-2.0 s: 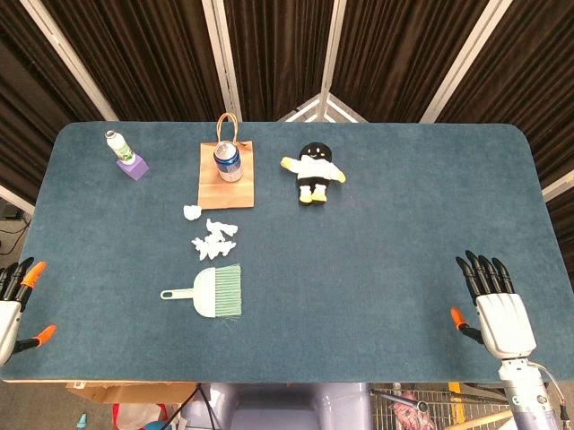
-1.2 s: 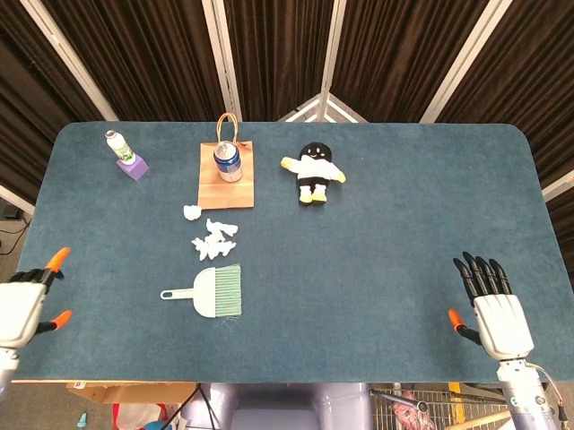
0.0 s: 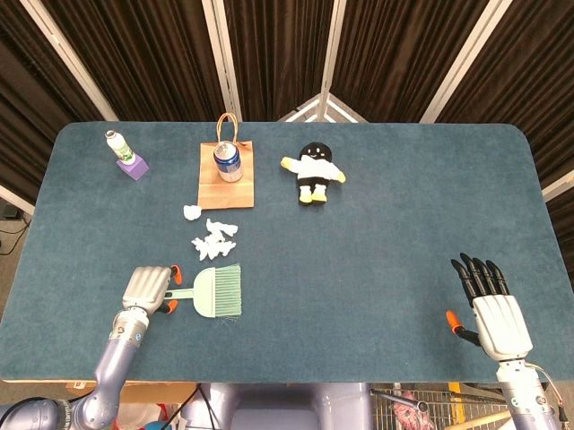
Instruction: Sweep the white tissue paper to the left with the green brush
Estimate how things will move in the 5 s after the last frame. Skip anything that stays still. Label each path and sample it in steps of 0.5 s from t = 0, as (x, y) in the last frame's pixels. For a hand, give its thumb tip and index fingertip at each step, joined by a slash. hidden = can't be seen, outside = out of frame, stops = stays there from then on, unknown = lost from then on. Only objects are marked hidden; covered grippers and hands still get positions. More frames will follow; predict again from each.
green hand brush: (210, 292) (210, 292) (208, 294) (202, 259) (197, 228) (209, 223) (208, 236) (162, 227) (192, 227) (196, 236) (134, 226)
crumpled white tissue clump: (215, 240) (215, 240) (215, 240) (215, 240) (215, 240) (215, 240) (210, 241) (191, 244) (194, 246) (192, 246) (183, 244)
left robot hand: (175, 302)/(178, 281) (187, 303)/(190, 283) (187, 298)/(189, 288) (179, 261)/(182, 249) (174, 231)/(177, 218) (190, 227)/(191, 214) (189, 240)/(190, 229) (143, 234)/(143, 222) (172, 232)/(172, 219) (176, 239)/(177, 227) (113, 231)/(113, 219)

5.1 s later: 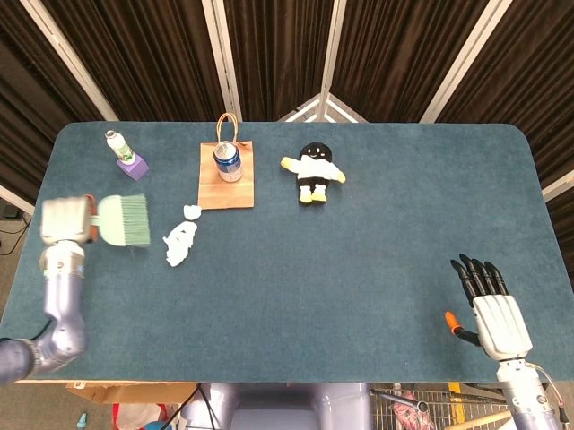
green hand brush: (115, 220) (147, 207) (198, 241) (123, 239) (97, 209) (167, 211) (190, 211) (148, 217) (102, 201) (144, 208) (138, 220)
crumpled white tissue clump: (180, 243) (180, 243) (180, 243) (145, 238) (129, 235) hidden (128, 235) stops
small white tissue ball: (192, 212) (192, 212) (192, 212) (192, 212) (192, 212) hidden hidden (186, 210) (167, 208) (167, 208) hidden
left robot hand: (94, 227)/(93, 214) (124, 214)/(124, 201) (178, 244)/(179, 232) (100, 246)/(100, 233) (73, 221)/(71, 207) (145, 220)/(144, 207) (171, 218)/(170, 207) (128, 225)/(126, 213) (79, 211)/(77, 198) (123, 218)/(121, 205) (117, 230)/(114, 218)

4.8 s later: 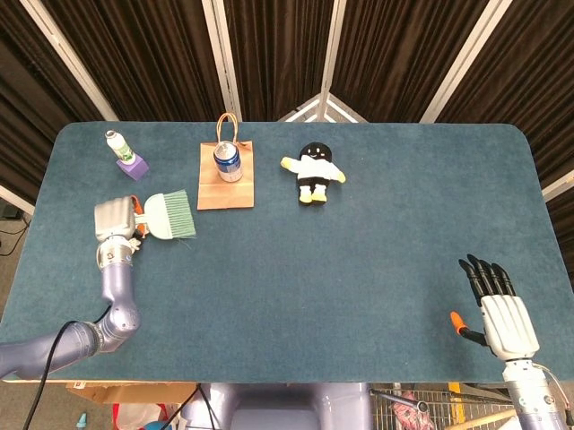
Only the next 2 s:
green hand brush: (162, 217) (101, 225) (116, 209) (191, 285) (205, 302)
small white tissue ball: hidden (151, 216) (152, 227) (160, 224) (160, 224)
left robot hand: (142, 225)/(140, 213) (80, 236)/(75, 225) (92, 222)/(91, 208) (166, 287)/(170, 272) (166, 322)/(177, 266)

